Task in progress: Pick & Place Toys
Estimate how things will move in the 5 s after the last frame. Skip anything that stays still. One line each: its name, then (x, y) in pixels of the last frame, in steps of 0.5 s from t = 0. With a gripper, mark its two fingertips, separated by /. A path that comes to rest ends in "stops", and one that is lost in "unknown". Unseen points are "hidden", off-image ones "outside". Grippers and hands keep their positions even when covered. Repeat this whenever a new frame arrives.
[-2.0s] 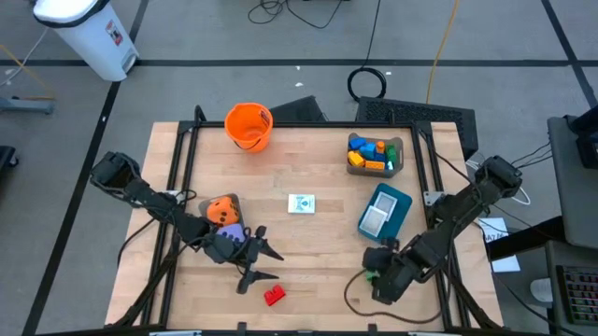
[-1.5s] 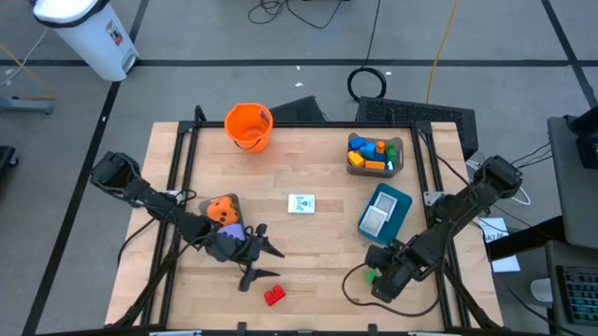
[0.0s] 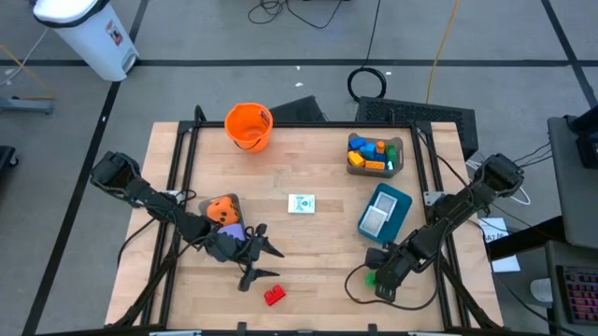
green toy block: (373, 279) (367, 259) (380, 188) (385, 151) (383, 152) hidden (385, 157) stops
robot's left gripper: (285, 258)/(280, 276) (285, 258)/(280, 276) (286, 257)/(281, 275) (285, 256)/(281, 274) (285, 256)/(281, 274) (285, 256)/(280, 274) (285, 257)/(281, 274) (284, 274)/(280, 293) (284, 284)/(287, 301) (273, 290)/(278, 306) (262, 279)/(269, 294)
robot's right gripper: (376, 283)/(377, 279) (366, 263)/(366, 259) (373, 176)/(375, 172) (389, 151)/(392, 148) (383, 156)/(387, 153) (382, 158)/(388, 152) (354, 165)/(357, 158) (332, 217)/(331, 205) (314, 243)/(314, 231) (308, 241)/(307, 230) (308, 240)/(307, 229)

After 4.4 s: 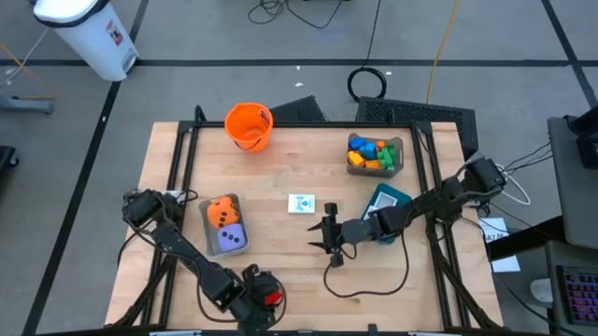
red toy block: (272, 297) hidden hidden (251, 303) (258, 299) (260, 295) hidden hidden (267, 269) (283, 222) (301, 217)
robot's left gripper: (275, 291)/(280, 306) (264, 281)/(270, 295) (263, 273)/(268, 289) (255, 283)/(263, 297) (244, 296)/(258, 302) (245, 307)/(260, 312) (239, 295)/(253, 301) (245, 287)/(255, 294) (259, 269)/(266, 276) (285, 216)/(291, 226) (307, 211)/(310, 223)
robot's right gripper: (309, 243)/(308, 232) (308, 240)/(307, 229) (308, 240)/(307, 229) (308, 240)/(307, 229) (310, 240)/(309, 229) (310, 240)/(309, 229) (310, 240)/(309, 229) (312, 240)/(311, 229) (312, 240)/(311, 229) (303, 241)/(300, 228) (308, 232)/(301, 216)

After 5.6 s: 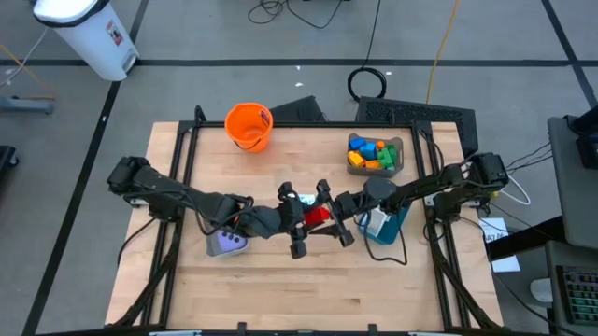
red toy block: (316, 215) (317, 216) (317, 212) (329, 199) (348, 181) (366, 162) (372, 155) (368, 156) stops
robot's left gripper: (322, 209)/(325, 221) (322, 209)/(326, 223) (321, 204)/(325, 220) (302, 205)/(305, 222) (291, 214)/(296, 229) (298, 212)/(303, 226) (299, 212)/(303, 226) (299, 212)/(304, 226) (299, 212)/(303, 226) (306, 211)/(311, 224) (308, 203)/(312, 216)
robot's right gripper: (310, 233)/(302, 215) (308, 228)/(304, 218) (306, 225)/(302, 215) (317, 206)/(316, 196) (358, 160)/(361, 152) (371, 155)/(376, 150) (370, 160)/(374, 154) (370, 162)/(375, 154) (356, 166)/(359, 157) (344, 199)/(342, 188) (340, 197)/(340, 186)

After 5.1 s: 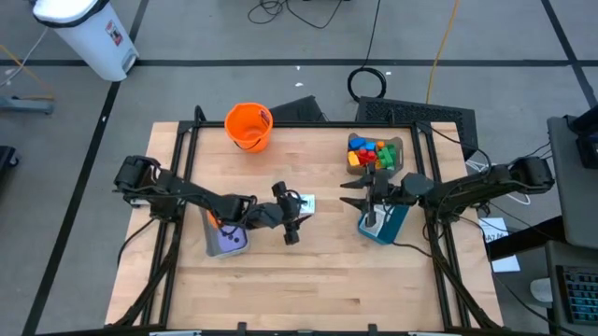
robot's left gripper: (308, 202)/(312, 215) (305, 198)/(307, 211) (305, 190)/(308, 202) (305, 194)/(306, 208) (305, 193)/(306, 216) (301, 196)/(302, 218) (298, 192)/(301, 214) (297, 195)/(300, 216) (297, 193)/(301, 214) (294, 195)/(296, 216) (292, 197)/(294, 216)

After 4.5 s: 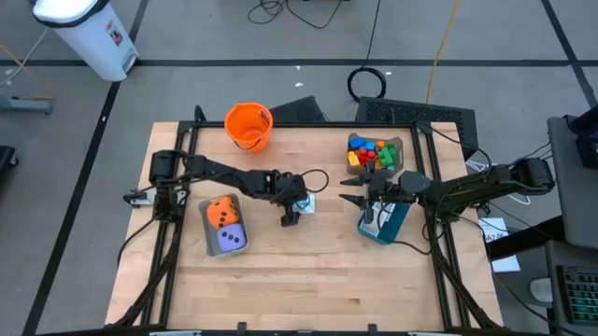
white and light blue card box: (301, 203) (300, 198) (298, 192) (298, 188) (305, 188) (311, 188) (311, 187) (311, 187) (315, 190) (345, 191) (374, 201)
robot's left gripper: (294, 195)/(296, 216) (292, 197)/(294, 216) (291, 196)/(293, 214) (294, 177)/(298, 197) (304, 174)/(307, 196) (305, 173)/(307, 194) (305, 173)/(308, 195) (308, 176)/(311, 199) (304, 168)/(309, 193) (298, 177)/(302, 200) (299, 179)/(303, 202)
robot's right gripper: (339, 194)/(340, 183) (339, 194)/(340, 183) (339, 193)/(340, 182) (338, 186)/(339, 177) (332, 188)/(330, 179) (319, 189)/(318, 180) (318, 188)/(317, 183) (318, 187)/(318, 184) (321, 191)/(321, 187) (353, 192)/(354, 188) (379, 199)/(380, 195)

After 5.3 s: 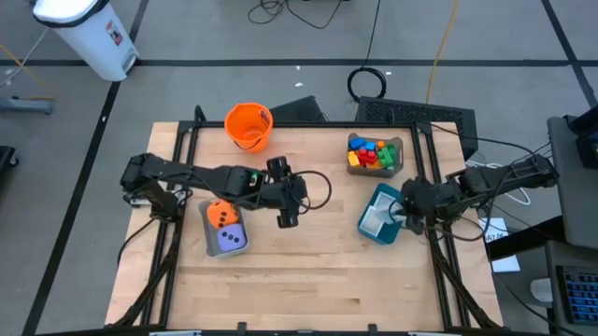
robot's left gripper: (299, 178)/(304, 200) (301, 178)/(305, 199) (303, 179)/(306, 200) (284, 167)/(287, 187) (249, 162)/(254, 179) (238, 172)/(241, 189) (231, 178)/(232, 191) (231, 185)/(232, 192) (232, 192)/(232, 194) (233, 196)/(233, 197) (235, 196)/(235, 199)
robot's right gripper: (396, 211)/(397, 208) (397, 220)/(397, 217) (393, 229)/(394, 219) (387, 211)/(386, 198) (386, 196)/(386, 184) (379, 196)/(380, 184) (380, 198)/(380, 188) (381, 204)/(381, 203) (378, 207)/(378, 207) stops

